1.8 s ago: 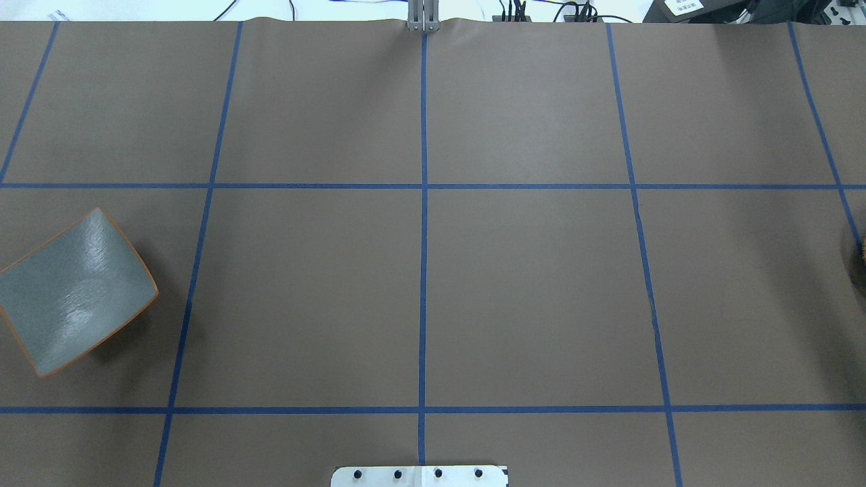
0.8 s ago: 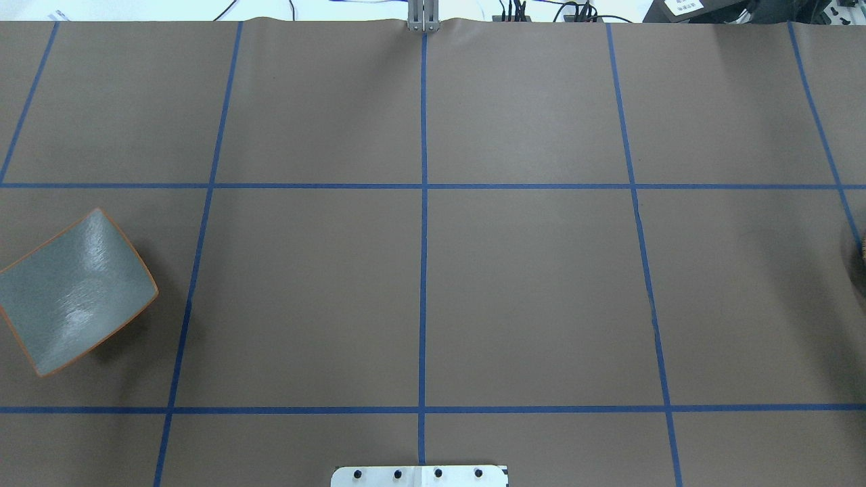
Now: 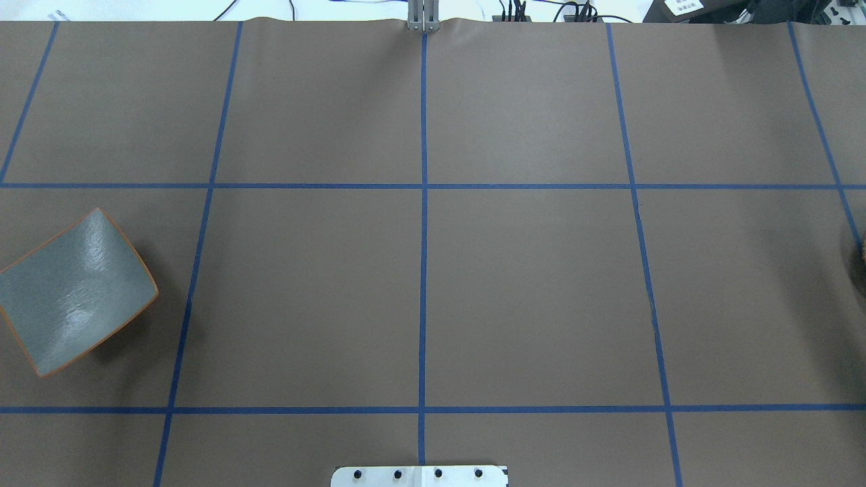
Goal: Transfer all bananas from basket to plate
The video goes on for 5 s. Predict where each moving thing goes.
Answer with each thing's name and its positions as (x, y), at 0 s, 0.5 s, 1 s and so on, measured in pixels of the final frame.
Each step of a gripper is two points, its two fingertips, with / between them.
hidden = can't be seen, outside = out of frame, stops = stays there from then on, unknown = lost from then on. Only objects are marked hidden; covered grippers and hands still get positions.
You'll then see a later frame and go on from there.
yellow banana: hidden hidden hidden hidden hidden hidden hidden hidden hidden (858, 70) (776, 77)
robot's right gripper: outside outside outside outside outside outside outside outside outside outside (775, 47)/(797, 50)

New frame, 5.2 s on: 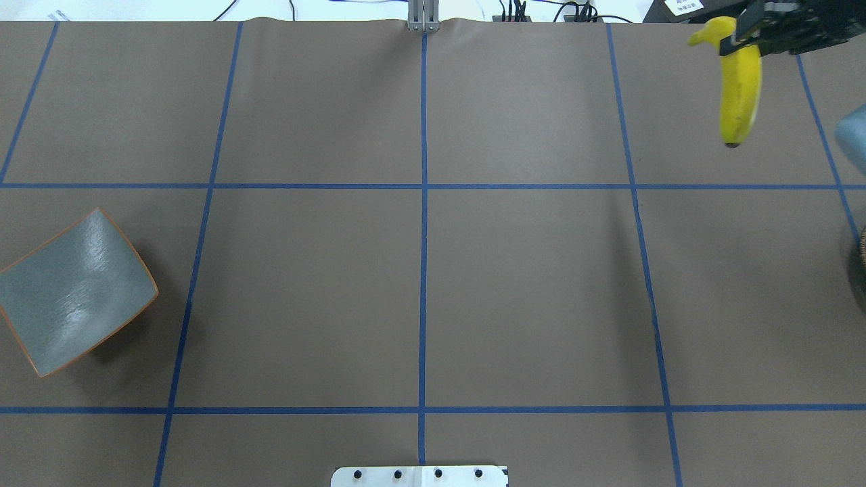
yellow banana: (737, 80) (642, 88) (468, 125) (416, 134) (362, 137) (343, 141) (333, 148) (320, 159) (315, 163) stops
robot's left gripper: outside outside outside (65, 71)/(94, 74) (190, 98)/(222, 96) (250, 141)/(284, 144) (276, 172)/(309, 178) (293, 181)/(326, 189) (303, 183)/(330, 191) (314, 187)/(328, 192) (312, 188)/(325, 192)
robot's right gripper: (715, 50)/(736, 54) (559, 66)/(579, 76) (456, 90)/(478, 103) (409, 93)/(431, 108) (357, 88)/(382, 105) (336, 92)/(362, 108) (325, 96)/(351, 112) (313, 110)/(340, 125) (304, 112)/(332, 127) (301, 115)/(329, 130) (291, 106)/(348, 135)

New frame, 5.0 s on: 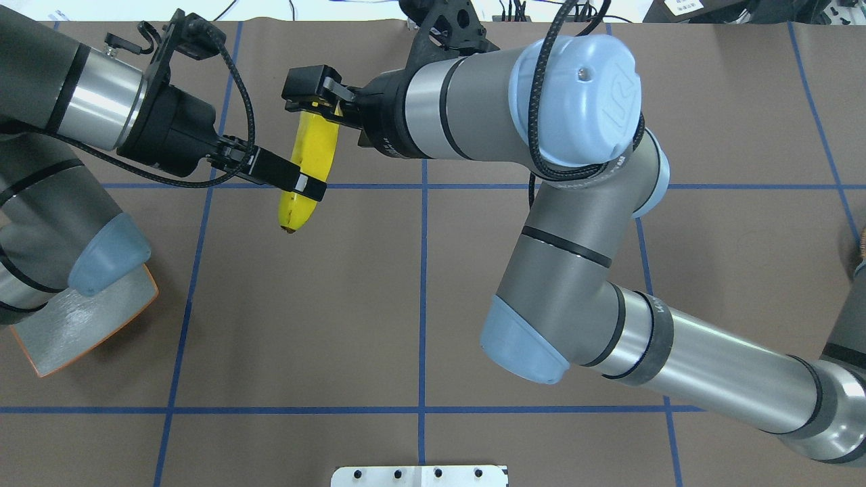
yellow banana: (309, 165) (269, 179) (174, 228) (97, 250) (61, 255) (75, 269) (86, 275) stops
robot's left gripper: (312, 188)/(324, 192) (275, 208)/(287, 212) (182, 256)/(193, 259) (92, 280)/(104, 285) (59, 283)/(73, 289) (55, 288)/(75, 298) (27, 274)/(60, 291) outside outside outside outside
robot's right gripper: (292, 105)/(353, 135) (387, 99)/(444, 124) (541, 94)/(593, 102) (633, 109)/(684, 106) (680, 114)/(730, 106) (718, 114)/(767, 102) (741, 114)/(791, 102) (832, 145)/outside outside outside outside

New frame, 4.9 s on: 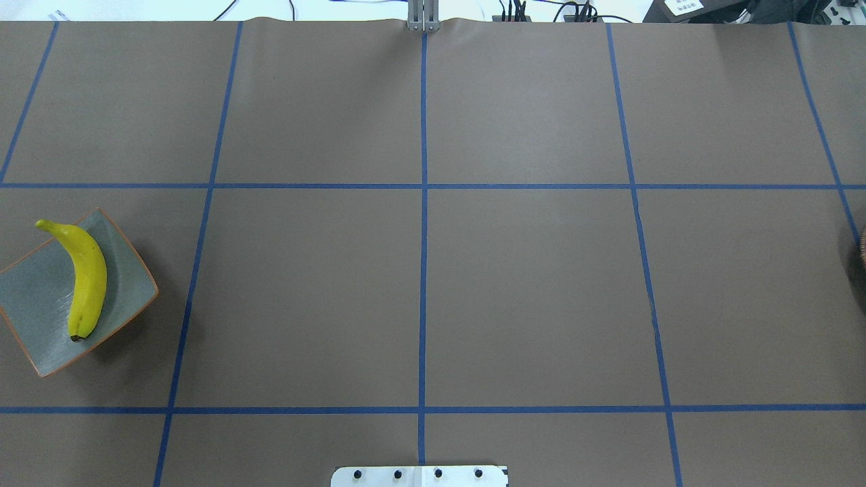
yellow banana: hidden hidden hidden hidden hidden hidden (523, 141) (424, 161) (394, 161) (386, 156) (384, 155)
robot's left gripper: outside outside outside outside outside/(11, 203) (85, 149)/(114, 150) (251, 135)/(286, 121) (331, 146)/(369, 126) (346, 161)/(386, 142) (360, 187)/(400, 171) (372, 197)/(406, 185)
robot's right gripper: outside outside outside outside (846, 98)/outside (659, 87)/(678, 89) (490, 115)/(510, 122) (405, 132)/(426, 140) (378, 127)/(400, 137) (372, 121)/(394, 132) (370, 119)/(393, 130)

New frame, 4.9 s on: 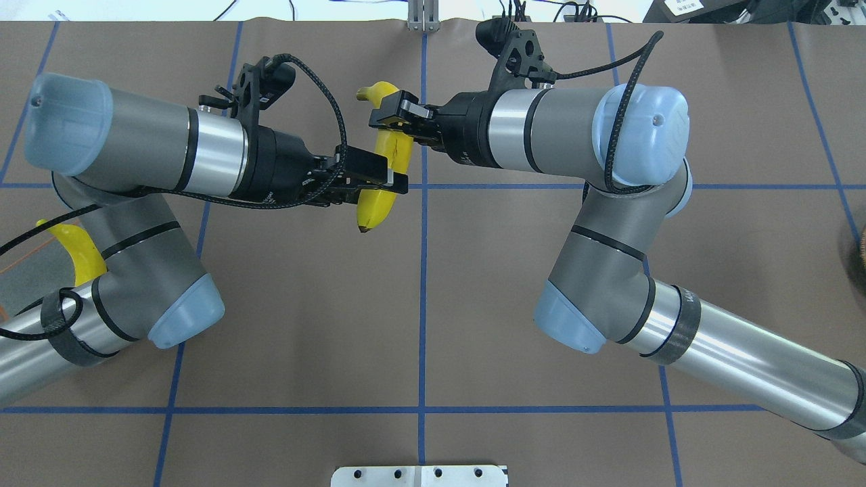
yellow banana: (85, 275) (85, 275) (85, 275) (85, 275) (85, 275) (85, 275) (82, 275) (79, 275) (73, 278) (66, 283) (66, 283)
yellow banana: (384, 154) (384, 156) (366, 163) (309, 181) (214, 215) (116, 259) (108, 272) (103, 284) (96, 290) (89, 294) (89, 294)
robot's left gripper: (369, 197)/(406, 183) (377, 198)/(397, 191) (376, 199)/(393, 193) (324, 219)/(339, 214) (214, 251)/(228, 250) (109, 291)/(124, 295) (74, 313)/(91, 322) (81, 323)/(98, 332) (62, 314)/(103, 335) (31, 268)/(65, 282) (32, 252)/(65, 266)
robot's right gripper: (370, 119)/(393, 131) (371, 112)/(396, 125) (382, 75)/(430, 105) (478, 63)/(521, 90) (627, 79)/(672, 87) (720, 99)/(766, 97) (739, 101)/(785, 97) (742, 97)/(789, 93) (743, 100)/(789, 96) (794, 129)/(840, 120) outside

